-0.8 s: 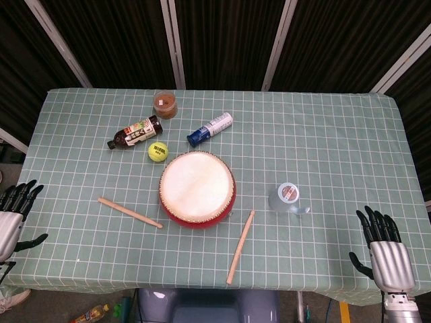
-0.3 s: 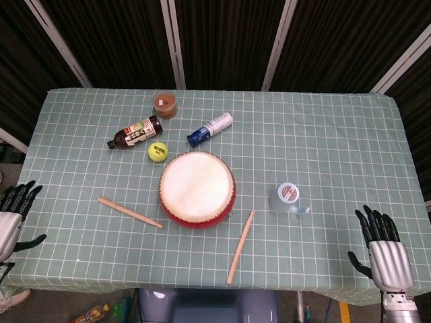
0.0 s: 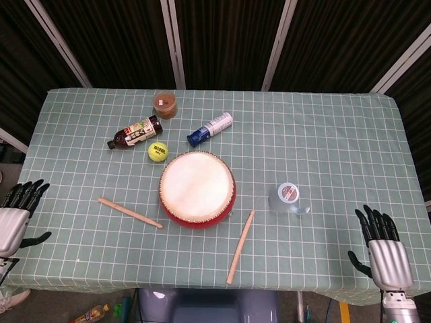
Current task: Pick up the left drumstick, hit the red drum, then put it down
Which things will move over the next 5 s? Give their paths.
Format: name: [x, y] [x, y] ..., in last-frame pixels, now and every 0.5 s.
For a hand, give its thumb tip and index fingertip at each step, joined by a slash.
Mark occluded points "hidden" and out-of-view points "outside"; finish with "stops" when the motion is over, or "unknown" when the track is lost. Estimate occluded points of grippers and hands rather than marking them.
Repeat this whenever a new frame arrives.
wooden drumstick: [131, 213] [131, 213] [131, 213] [131, 213] [131, 213] [131, 213] [134, 207] [143, 188] [155, 167] [156, 180] [159, 168]
left robot hand: [51, 233]/[49, 184] [78, 211]/[81, 193] [98, 206]/[100, 194] [111, 209]/[113, 199] [119, 210]/[121, 203] [120, 209]/[121, 204] [120, 203]/[121, 197] [127, 185]/[126, 179] [136, 167]/[136, 161] [140, 180]/[139, 175] [143, 168]/[143, 163]

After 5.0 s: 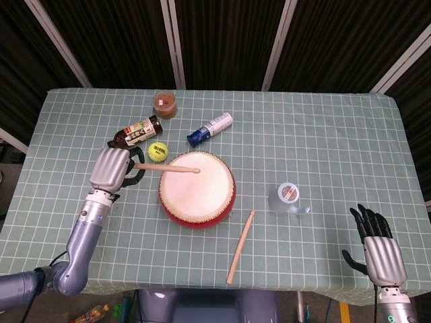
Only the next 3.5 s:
wooden drumstick: [159, 168] [152, 178] [147, 182] [136, 188] [125, 203] [113, 214] [127, 236] [127, 238]
left robot hand: [143, 168]/[143, 163] [136, 179]/[135, 173] [131, 184]/[130, 178] [119, 188]/[118, 182] [110, 201]/[109, 195] [111, 215]/[112, 209] [110, 221]/[118, 190] [95, 219]/[100, 173]
right robot hand: [343, 250]/[350, 208] [347, 259]/[355, 217] [349, 262]/[356, 219] [348, 260]/[355, 218] stops

